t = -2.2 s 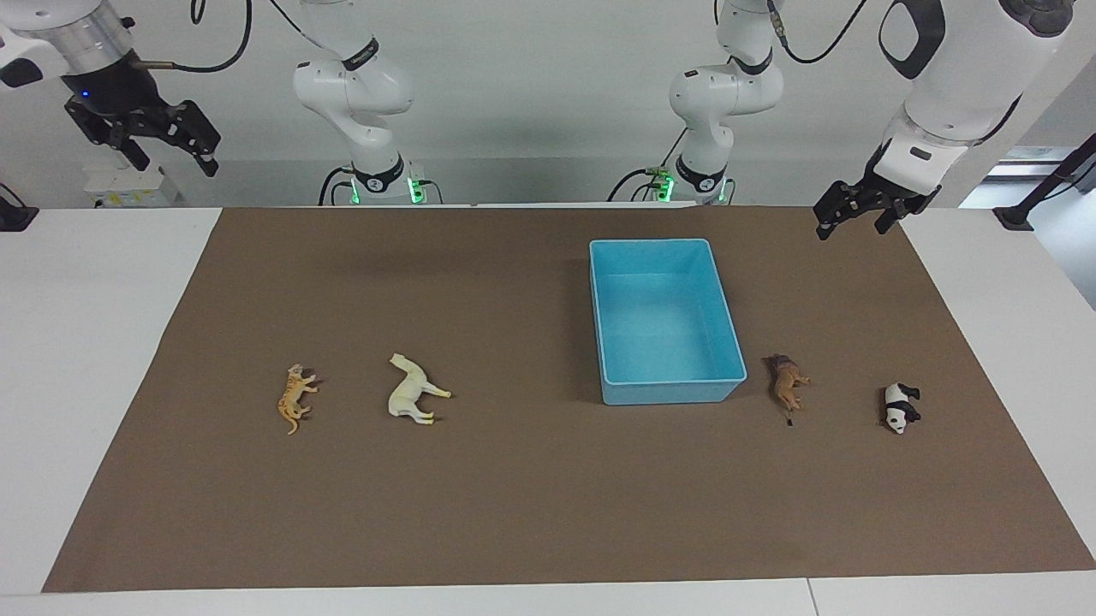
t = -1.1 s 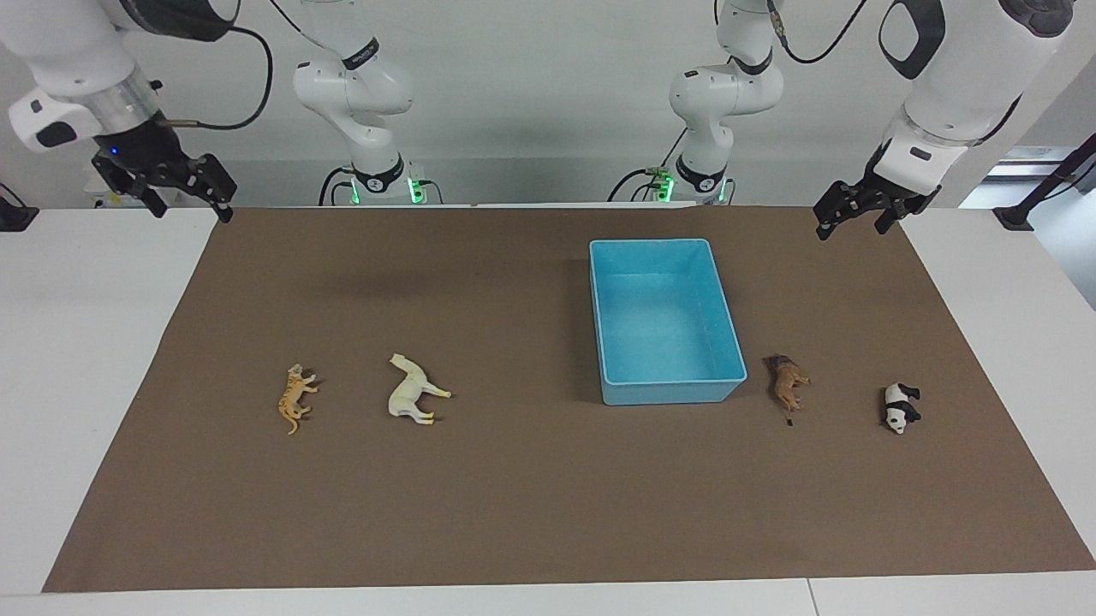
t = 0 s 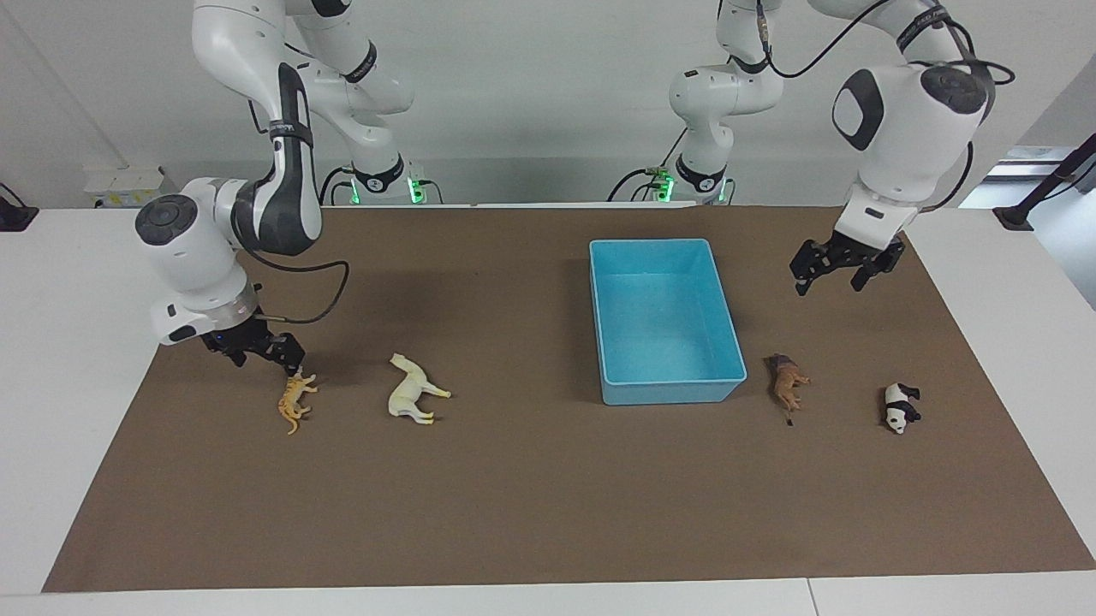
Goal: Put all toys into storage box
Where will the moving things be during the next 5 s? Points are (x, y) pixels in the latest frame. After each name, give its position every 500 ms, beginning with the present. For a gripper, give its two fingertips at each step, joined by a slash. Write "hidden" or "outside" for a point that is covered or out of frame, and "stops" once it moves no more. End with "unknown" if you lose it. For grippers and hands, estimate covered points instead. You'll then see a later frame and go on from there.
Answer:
orange toy tiger: (296, 397) (296, 397) (296, 397) (295, 398) (295, 394) (296, 366) (287, 296) (337, 293) (489, 262) (629, 295) (659, 319)
brown toy lion: (788, 383) (788, 383) (788, 383) (789, 384) (794, 384) (778, 364) (695, 299) (639, 327) stops
robot's left gripper: (796, 304)/(846, 300) (777, 357)/(822, 354) (770, 375)/(814, 372) (775, 380)/(818, 376) (780, 381)/(812, 379) (791, 346)/(827, 343) (685, 288)/(726, 280) (797, 305)/(847, 301) (880, 352)/(932, 353) (889, 396)/(942, 398) (883, 396)/(935, 399)
robot's right gripper: (246, 375)/(294, 384) (271, 394)/(319, 401) (268, 396)/(314, 401) (280, 401)/(301, 403) (287, 398)/(303, 400) (280, 344)/(299, 345) (273, 292)/(293, 293) (346, 285)/(366, 288) (534, 255)/(552, 257) (640, 301)/(657, 303) (632, 298)/(672, 305)

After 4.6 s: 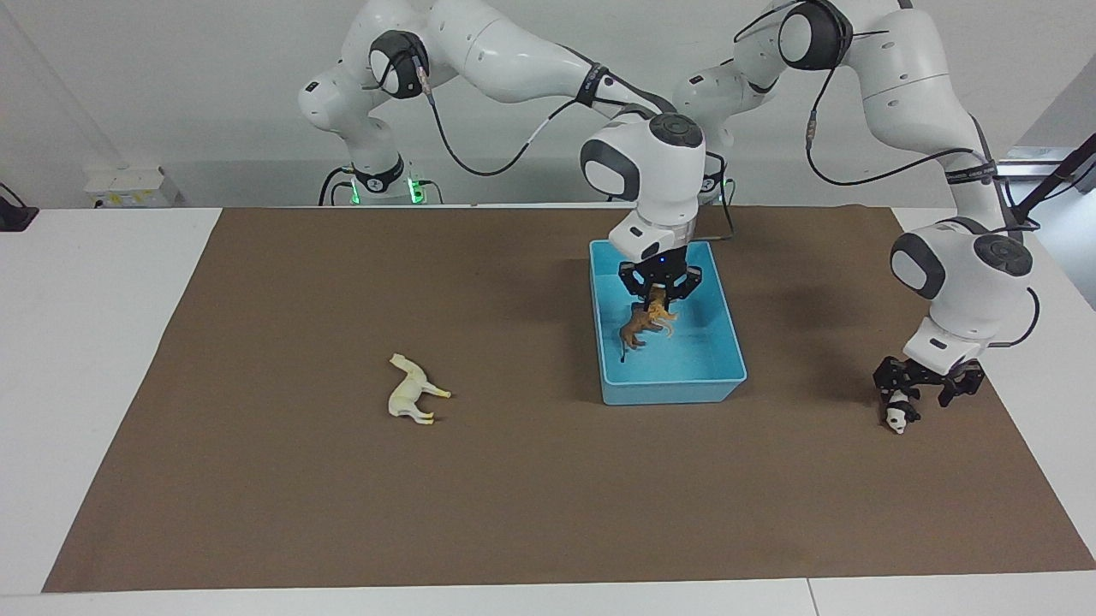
orange toy tiger: (659, 306) (658, 324) (658, 334) (658, 334) (658, 334) (656, 335) (653, 337) (651, 337) (658, 346) stops
cream toy llama: (413, 390) (413, 390) (413, 390) (413, 390) (413, 391) (410, 387) (432, 362) (537, 328) (670, 316) (674, 304) (675, 303)
black and white toy panda: (901, 407) (901, 407) (902, 402) (890, 380) (779, 356) (676, 354) (675, 359) (673, 359) (683, 363) (699, 363) (700, 363)
robot's left gripper: (891, 397)/(944, 399) (881, 396)/(930, 399) (886, 399)/(911, 400) (865, 364)/(889, 361) (728, 320)/(751, 314) (718, 318)/(768, 302) (837, 269)/(889, 253) (831, 233)/(884, 219) (829, 232)/(882, 220) (838, 229)/(889, 217) (841, 234)/(894, 224)
robot's right gripper: (647, 309)/(664, 310) (617, 294)/(664, 305) (487, 338)/(533, 365) (405, 385)/(448, 408) (385, 382)/(429, 398) (391, 389)/(422, 400) (431, 344)/(453, 352) (609, 285)/(632, 289) (647, 287)/(686, 297) (561, 286)/(611, 305) (317, 308)/(376, 314)

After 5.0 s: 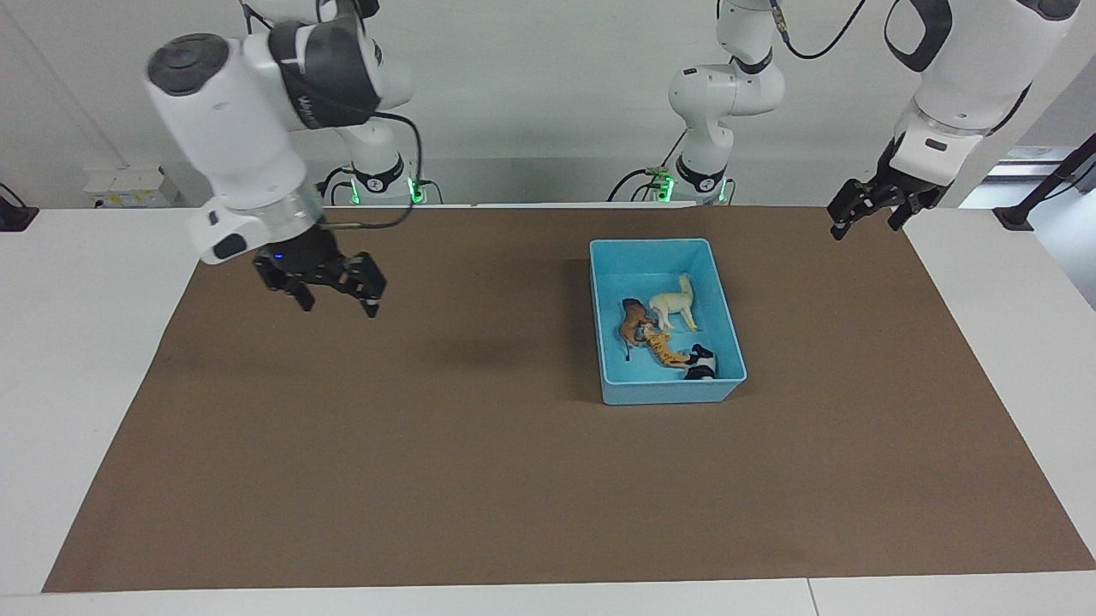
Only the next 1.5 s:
robot's right gripper: (309, 309)/(368, 314) (179, 241)/(244, 241) (155, 175)/(220, 173) (151, 188)/(219, 188)

